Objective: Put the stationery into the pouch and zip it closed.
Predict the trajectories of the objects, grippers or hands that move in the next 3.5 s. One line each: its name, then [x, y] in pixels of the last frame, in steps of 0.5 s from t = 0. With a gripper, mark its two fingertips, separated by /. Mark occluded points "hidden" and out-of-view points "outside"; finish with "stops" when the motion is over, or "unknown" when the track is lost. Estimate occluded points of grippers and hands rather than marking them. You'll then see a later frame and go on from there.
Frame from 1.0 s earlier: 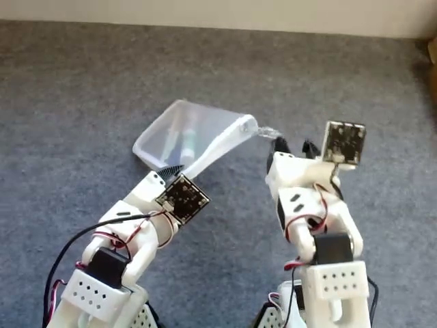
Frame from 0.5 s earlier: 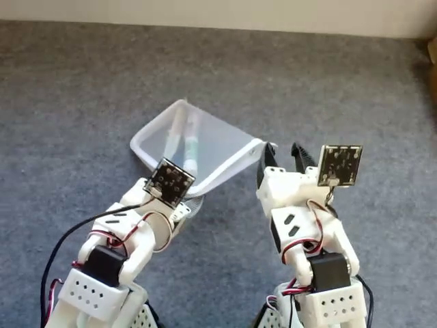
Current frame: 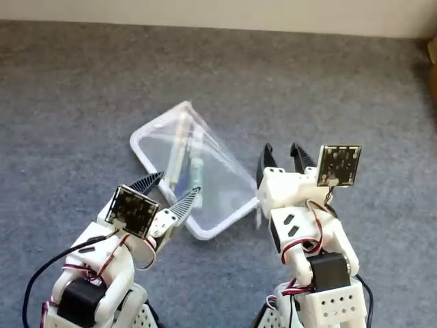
left gripper: [164, 172]/[200, 187] [144, 166]/[162, 172] [129, 173]/[135, 173] [122, 196]/[128, 197] [120, 214]/[126, 215] [119, 228]/[125, 228] stops
right gripper: [268, 143]/[294, 143] [274, 143]/[287, 142] [276, 154]/[281, 153] [267, 193]/[272, 191] [258, 226]/[262, 223] [255, 229]/[259, 226] stops

